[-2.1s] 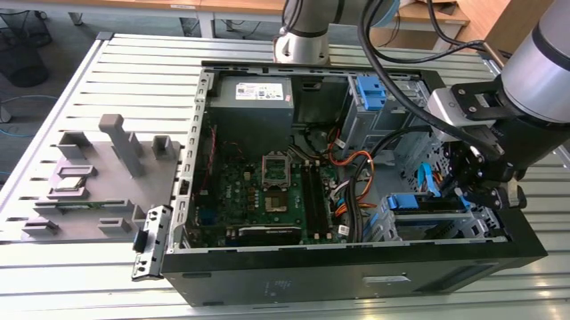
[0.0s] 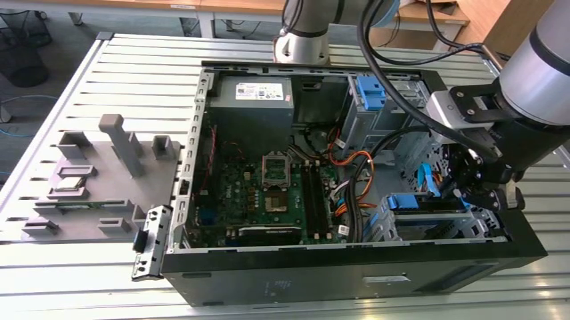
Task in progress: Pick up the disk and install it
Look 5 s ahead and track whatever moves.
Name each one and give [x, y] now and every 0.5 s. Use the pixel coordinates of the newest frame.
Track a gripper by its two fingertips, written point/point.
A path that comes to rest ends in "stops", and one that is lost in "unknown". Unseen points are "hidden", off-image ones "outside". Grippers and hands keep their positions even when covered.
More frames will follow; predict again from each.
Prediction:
gripper: [450, 190]/[452, 194] [449, 190]/[451, 195] [449, 190]/[451, 195] [449, 190]/[451, 195] [448, 191]/[450, 196] [448, 191]/[450, 196] [447, 189]/[451, 198] [447, 188]/[452, 198] [450, 185]/[455, 195] [456, 179]/[460, 189] [459, 176]/[464, 186]

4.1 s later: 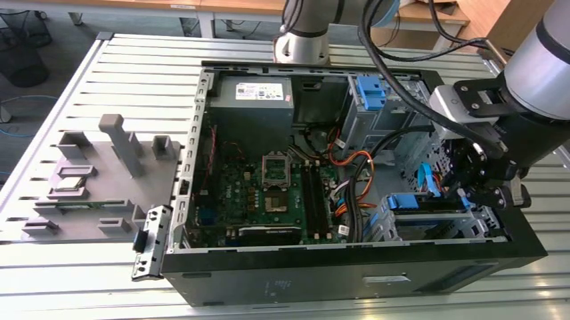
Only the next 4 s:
gripper: [451, 184]/[456, 194] [457, 178]/[462, 188] [459, 176]/[464, 186] [459, 175]/[464, 186] [461, 180]/[462, 180] [461, 180]/[462, 180] [453, 180]/[453, 181] stops

